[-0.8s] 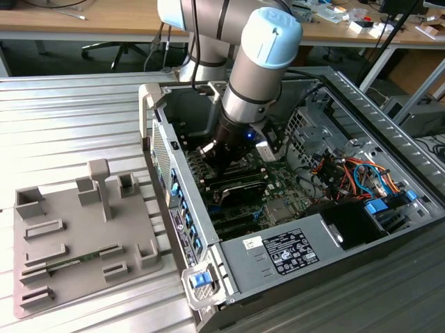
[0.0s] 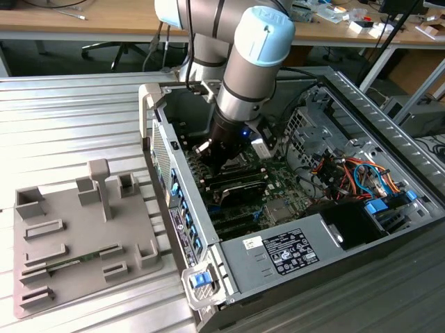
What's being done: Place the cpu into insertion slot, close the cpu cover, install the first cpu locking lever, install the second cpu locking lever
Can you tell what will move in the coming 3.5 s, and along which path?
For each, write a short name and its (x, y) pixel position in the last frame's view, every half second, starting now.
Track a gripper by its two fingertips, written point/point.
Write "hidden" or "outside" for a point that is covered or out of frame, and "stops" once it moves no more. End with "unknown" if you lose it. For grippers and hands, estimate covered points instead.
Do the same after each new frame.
metal cpu locking lever: (220, 171) (222, 170) (225, 170) (227, 170) (229, 170) stops
gripper: (214, 171)/(214, 171) (214, 172)/(214, 173) (216, 171)/(216, 171) (225, 170)/(225, 170) (234, 168)/(233, 168) (236, 164)/(236, 164) (238, 160)/(237, 160) (239, 157)/(239, 157)

